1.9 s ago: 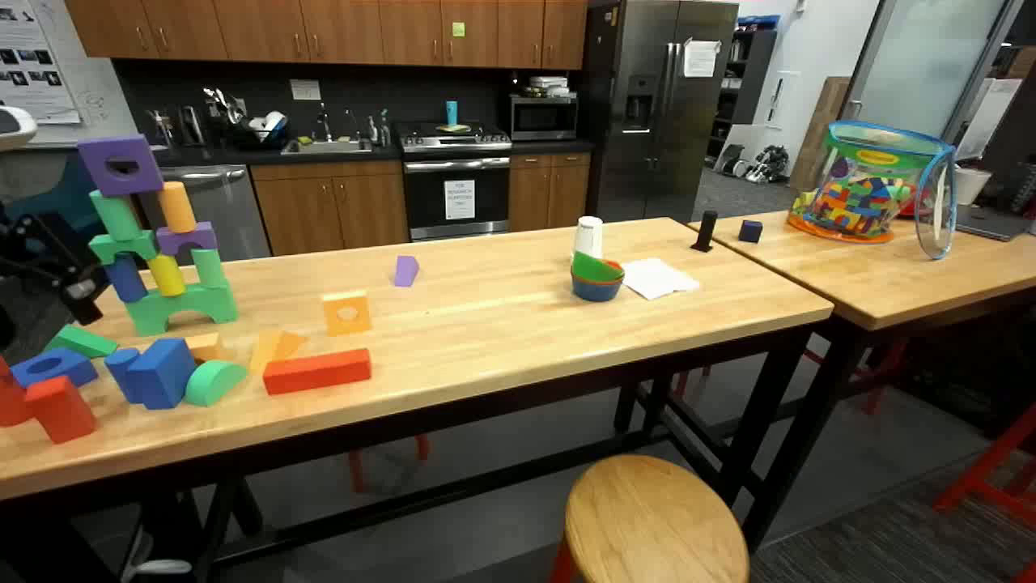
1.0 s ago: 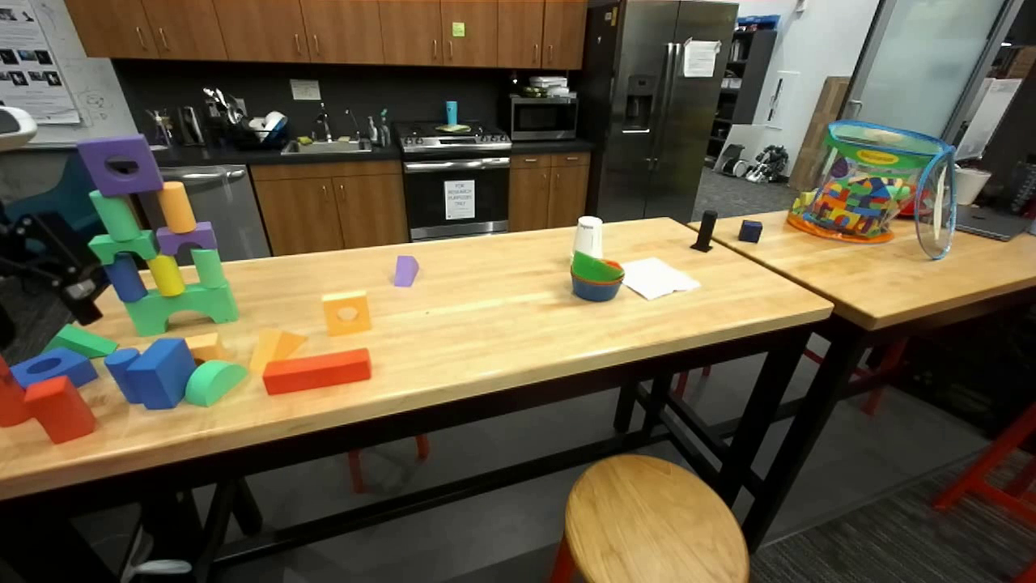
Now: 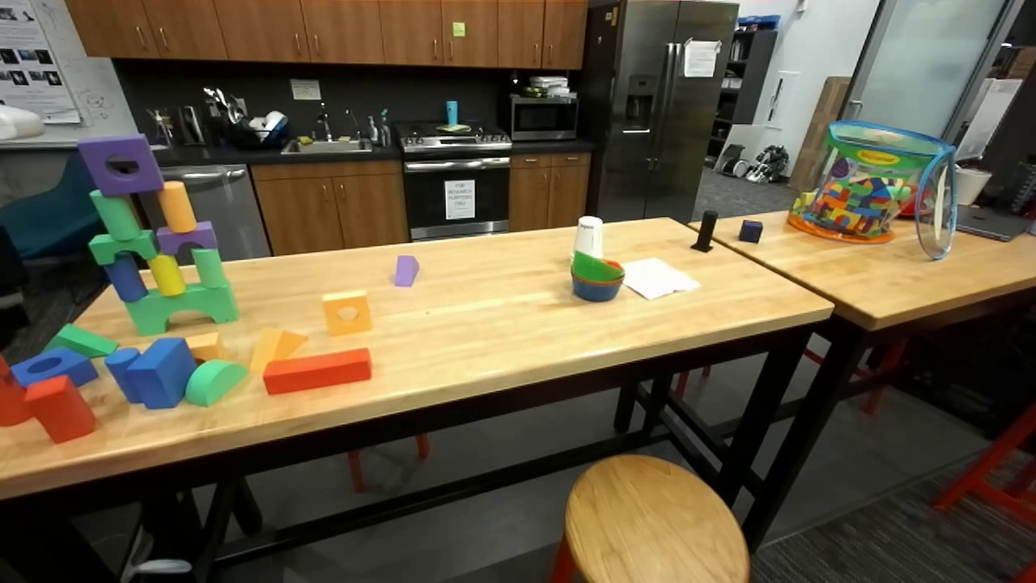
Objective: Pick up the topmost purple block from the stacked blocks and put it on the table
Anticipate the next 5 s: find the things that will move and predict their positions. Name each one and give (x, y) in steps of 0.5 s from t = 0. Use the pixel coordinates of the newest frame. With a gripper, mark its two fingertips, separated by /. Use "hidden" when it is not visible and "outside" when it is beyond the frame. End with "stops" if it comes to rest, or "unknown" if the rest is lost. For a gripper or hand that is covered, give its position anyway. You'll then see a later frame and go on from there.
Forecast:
gripper: (18, 331)/outside (3, 326)/outside outside outside outside (10, 165)/(18, 148) (17, 166)/(24, 151) (41, 163)/(37, 149) (31, 103)/(19, 90) (57, 97)/(39, 88) (54, 106)/(43, 92)

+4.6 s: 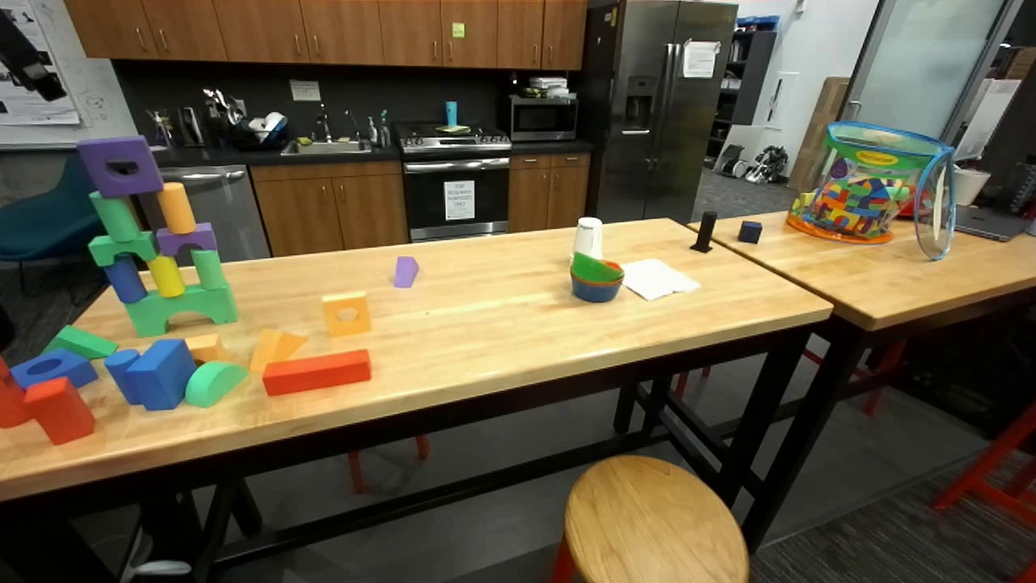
gripper: (61, 100)/(43, 91) (46, 104)/(38, 88) (36, 99)/(28, 81) (39, 108)/(33, 88) (39, 125)/(49, 100) (45, 130)/(66, 113) (13, 124)/(40, 112) (28, 132)/(56, 121) (53, 141)/(82, 129) (68, 146)/(94, 133) (81, 153)/(105, 138)

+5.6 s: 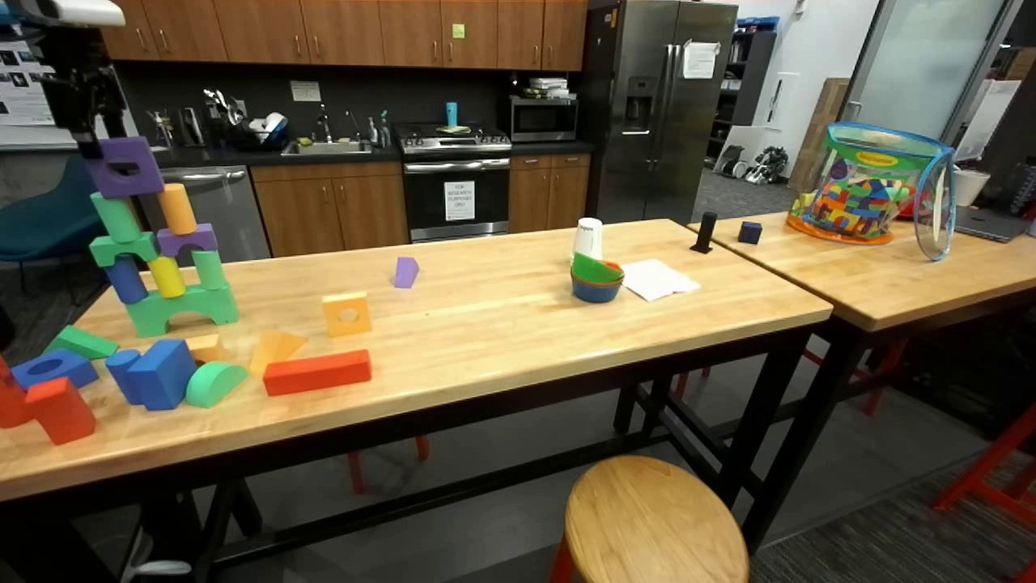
purple block with round hole: (123, 165) (123, 165) (123, 162) (121, 158) (116, 144) (109, 123) (119, 168) (130, 218) (132, 226) (139, 238) (176, 253)
green cylinder block: (117, 215) (117, 215) (105, 230) (120, 299) (139, 342) stops
small green arch block: (125, 246) (125, 246) (123, 248) (141, 300) (155, 340) stops
gripper: (95, 159)/(119, 144) (106, 162)/(125, 150) (115, 161)/(124, 154) (112, 157)/(122, 150) (110, 148)/(119, 142) (103, 122)/(105, 116) (138, 151)/(133, 146) (136, 226)/(124, 220) (132, 227)/(120, 221) (140, 236)/(124, 233) (187, 249)/(164, 252)

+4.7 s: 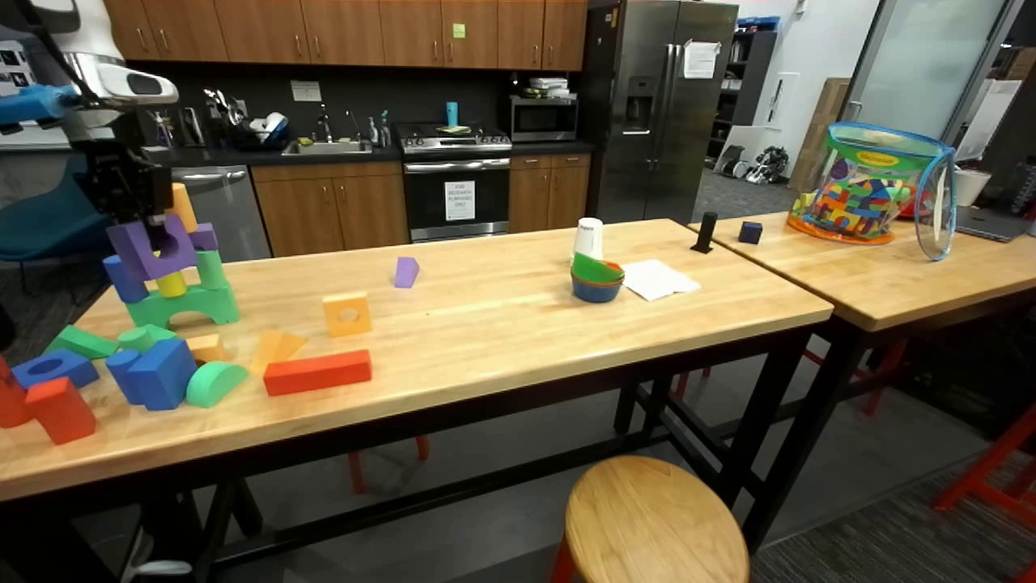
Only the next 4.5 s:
purple block with round hole: (154, 246) (194, 259) (216, 285) (225, 305) (227, 312) (233, 323) (237, 337) stops
gripper: (159, 243)/(139, 244) (203, 257)/(181, 260) (230, 284)/(209, 284) (234, 303)/(212, 303) (236, 310)/(214, 311) stops

